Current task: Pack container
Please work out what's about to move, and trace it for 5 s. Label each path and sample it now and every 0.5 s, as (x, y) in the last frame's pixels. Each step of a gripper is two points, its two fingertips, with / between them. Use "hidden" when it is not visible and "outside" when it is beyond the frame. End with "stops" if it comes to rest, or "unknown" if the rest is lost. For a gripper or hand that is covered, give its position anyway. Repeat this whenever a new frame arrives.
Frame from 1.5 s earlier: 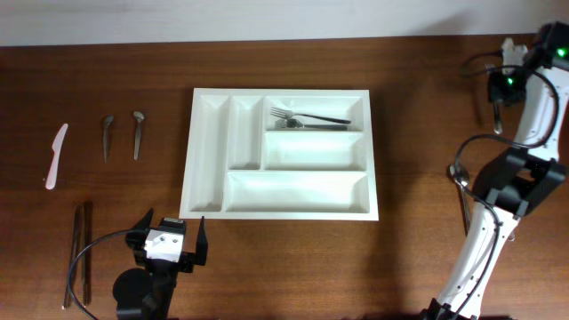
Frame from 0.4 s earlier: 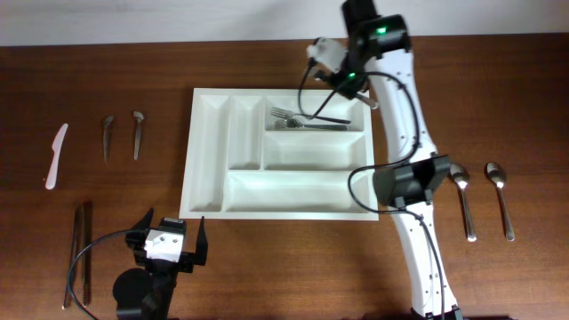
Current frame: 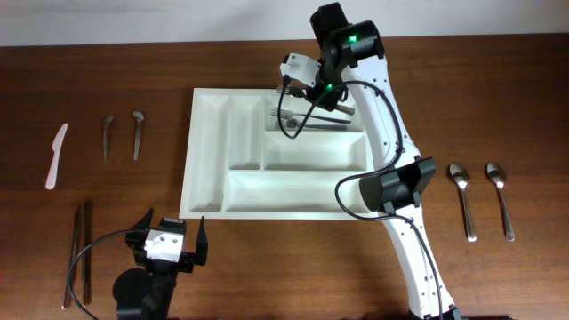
metal fork: (316, 100) (316, 104) (316, 108) (317, 119) stops
robot's right gripper: (313, 102)/(313, 101) (317, 113)/(317, 112) (314, 110)/(314, 109) (312, 118)/(315, 102) (315, 91)/(340, 61) (398, 40)/(448, 25) (432, 114)/(478, 114) (444, 155)/(487, 161) (450, 166)/(494, 169) (447, 169)/(488, 169) (441, 201)/(480, 199)

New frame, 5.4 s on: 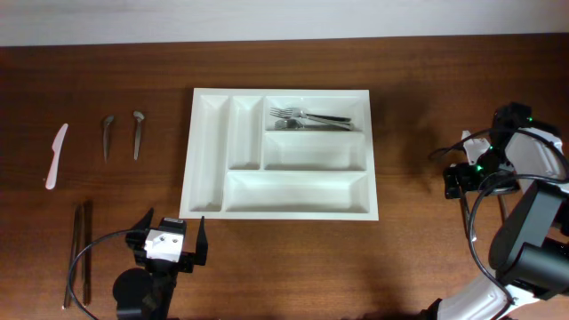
large metal spoon: (463, 201) (463, 201) (463, 201) (463, 201) (463, 201) (463, 202) (462, 202) (462, 201) (463, 177) (412, 127) (340, 123)
robot's right gripper: (447, 196)/(487, 193) (445, 199)/(484, 195) (442, 202)/(480, 199) (445, 202)/(483, 201) (453, 200)/(470, 200) (457, 200)/(464, 200) (459, 200)/(461, 200) (459, 203)/(459, 203) (469, 171)/(470, 171) (391, 119)/(394, 117) (329, 126)/(331, 123)

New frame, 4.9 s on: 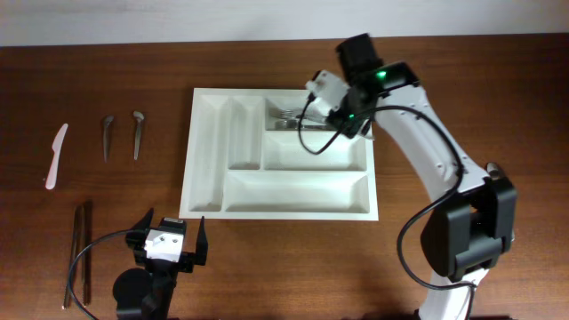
robot's right gripper: (335, 122)/(337, 119) (342, 124)/(347, 117) (350, 126)/(361, 113) (347, 127)/(359, 109) (347, 128)/(359, 110) (347, 136)/(358, 118) (347, 130)/(358, 112) (346, 117)/(357, 100) (346, 120)/(358, 102) (348, 124)/(360, 106) (348, 128)/(359, 111)

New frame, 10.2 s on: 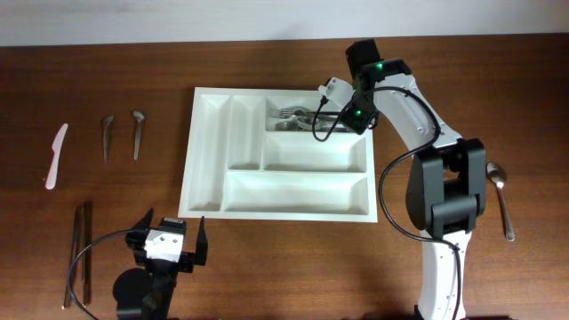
metal fork: (317, 116) (317, 116) (317, 115) (318, 111) (320, 104) (323, 99) (325, 95) (328, 90) (326, 96) stops
large metal spoon: (333, 123) (333, 123) (332, 121) (332, 119) (332, 116) (333, 113) (335, 111) (336, 108) (336, 109) (338, 116) (335, 124)
white cutlery tray: (279, 155) (279, 155) (279, 154) (278, 150) (277, 144) (278, 142) stops
metal fork: (310, 127) (310, 127) (310, 127) (311, 124) (313, 120) (314, 119) stops
robot's right gripper: (349, 128)/(355, 119) (348, 130)/(355, 119) (350, 129)/(353, 124) (350, 122)/(351, 120) (349, 113)/(351, 111) (350, 114)/(350, 114) (352, 111)/(352, 111) (353, 102)/(353, 102) (349, 103)/(349, 103) (347, 121)/(347, 121) (341, 126)/(341, 126)

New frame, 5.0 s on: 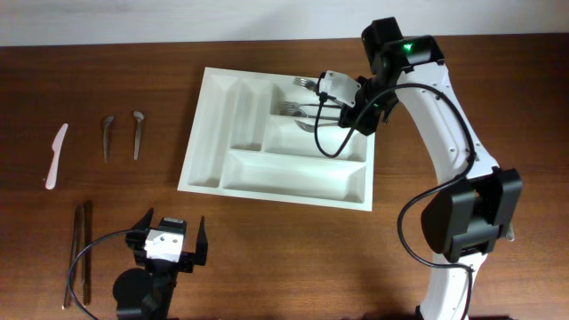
large metal spoon: (335, 124) (331, 134) (323, 141) (311, 145) stops
robot's right gripper: (341, 126)/(341, 126) (338, 136)/(338, 136) (334, 143)/(335, 142) (330, 141)/(334, 131) (328, 127)/(347, 99) (345, 109)/(376, 84) (408, 121)/(450, 111) (480, 150)/(530, 161) (492, 171)/(537, 177) (487, 200)/(528, 204) (489, 193)/(531, 192)

